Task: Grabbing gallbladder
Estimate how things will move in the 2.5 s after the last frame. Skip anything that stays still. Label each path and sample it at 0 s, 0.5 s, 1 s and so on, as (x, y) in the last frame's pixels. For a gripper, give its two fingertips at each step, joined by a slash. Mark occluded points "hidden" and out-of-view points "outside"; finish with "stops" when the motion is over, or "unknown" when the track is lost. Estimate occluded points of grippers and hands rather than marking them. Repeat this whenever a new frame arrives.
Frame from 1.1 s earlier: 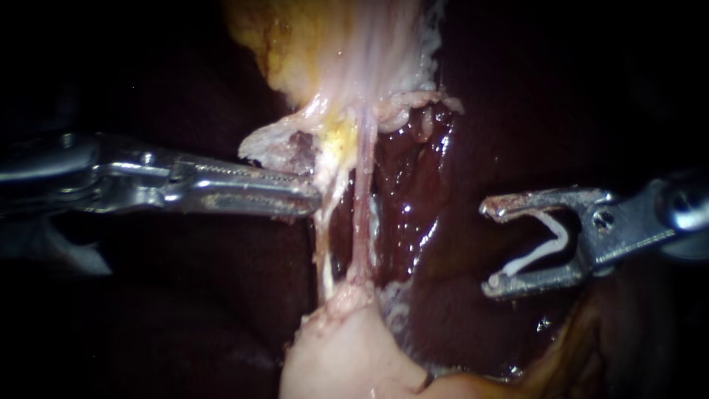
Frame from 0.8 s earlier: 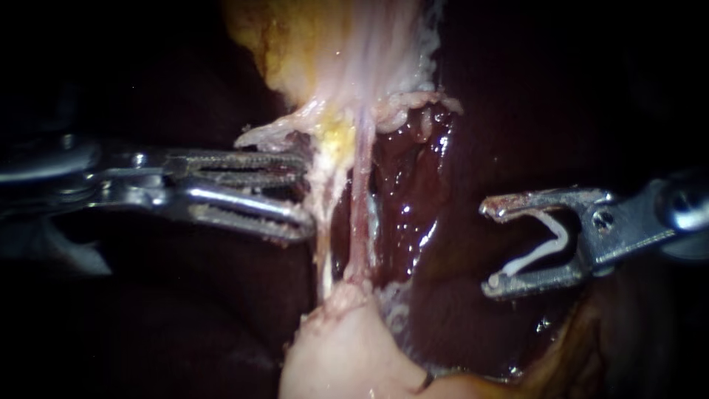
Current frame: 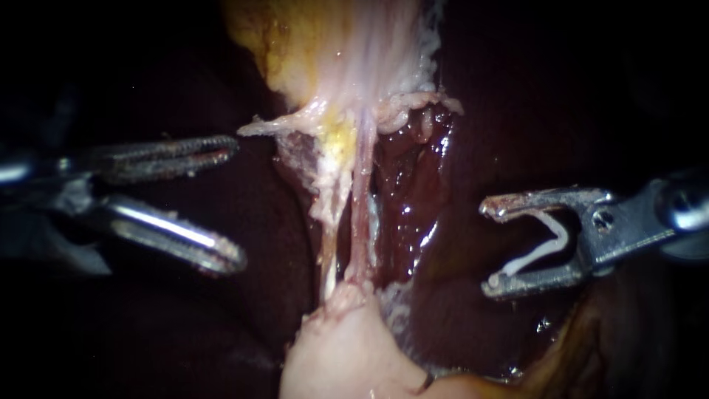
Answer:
yellow and pink gallbladder: (338, 67) (338, 67) (341, 67) (343, 67) (334, 68) (316, 64)
left gripper: (237, 146)/(243, 263) (244, 78)/(266, 190) (289, 108)/(300, 164) (323, 140)/(324, 149) (294, 129)/(294, 138) (236, 104)/(236, 113)

